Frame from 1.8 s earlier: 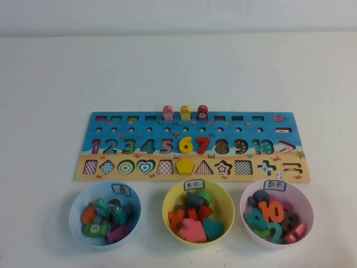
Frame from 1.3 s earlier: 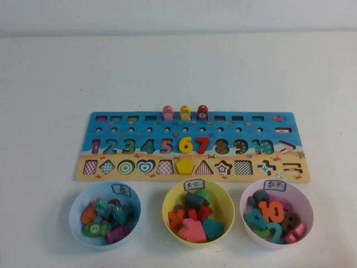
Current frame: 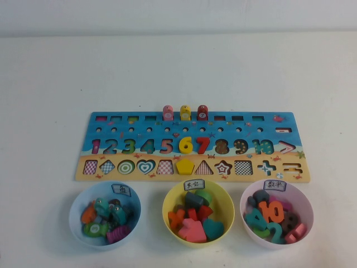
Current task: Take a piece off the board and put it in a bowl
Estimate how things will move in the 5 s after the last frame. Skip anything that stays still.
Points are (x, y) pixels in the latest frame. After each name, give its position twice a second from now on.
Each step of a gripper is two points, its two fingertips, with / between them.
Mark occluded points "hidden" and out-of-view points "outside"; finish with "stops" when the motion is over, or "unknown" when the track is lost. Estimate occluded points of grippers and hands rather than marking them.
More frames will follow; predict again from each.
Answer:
robot's right gripper: outside outside outside outside outside (344, 107)/(344, 107) (249, 84)/(251, 82) (221, 106)/(229, 89) (205, 113)/(210, 98) (201, 110)/(206, 95) (200, 116)/(205, 103)

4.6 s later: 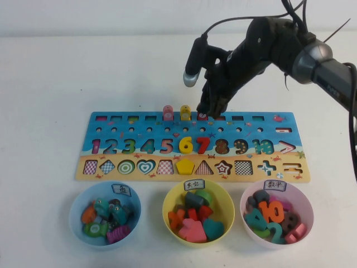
robot's right gripper: (200, 111)/(206, 95) (200, 114)/(204, 103) (199, 111)/(201, 106) (200, 111)/(201, 106) (201, 110)/(203, 105) (202, 111)/(203, 106) (203, 112)/(204, 108) (203, 119)/(206, 109) (203, 120)/(205, 114) (203, 118)/(205, 114) (205, 124)/(206, 120)

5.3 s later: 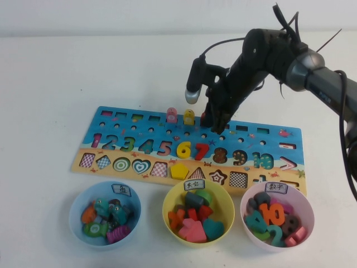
red fish piece: (206, 119) (206, 120) (206, 120) (206, 120) (207, 117) (208, 115) stops
robot's right gripper: (206, 126)/(207, 122) (206, 127)/(207, 123) (206, 126)/(207, 122) (203, 124)/(206, 115) (205, 120)/(206, 116) (206, 119)/(208, 115) (204, 119)/(210, 106) (208, 112)/(212, 104) (210, 107)/(210, 106) (211, 109)/(211, 109) (212, 115)/(213, 113)

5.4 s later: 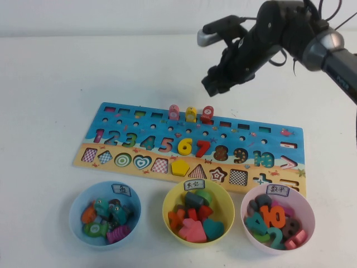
red fish piece: (208, 114) (208, 114) (208, 114) (208, 114) (208, 114) (208, 114) (208, 114) (208, 112) (213, 100) (218, 88) (197, 107)
robot's right gripper: (209, 94)/(223, 88) (207, 96)/(221, 93) (202, 104)/(217, 102) (202, 104)/(217, 102) (203, 110)/(218, 108) (203, 110)/(218, 108) (200, 109)/(215, 108) (199, 115)/(214, 113) (202, 114)/(211, 113) (209, 101)/(218, 99) (190, 62)/(200, 58)

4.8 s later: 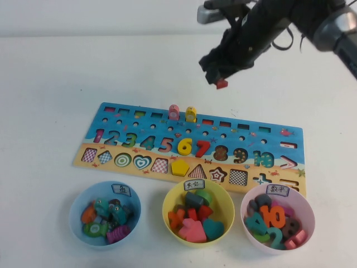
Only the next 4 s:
red fish piece: (220, 80) (161, 146) (108, 203) (97, 215) (92, 221) stops
robot's right gripper: (209, 81)/(219, 78) (138, 144)/(146, 135) (96, 202)/(102, 191) (88, 198)/(95, 185) (123, 126)/(123, 125) (212, 160)/(212, 160) outside outside outside

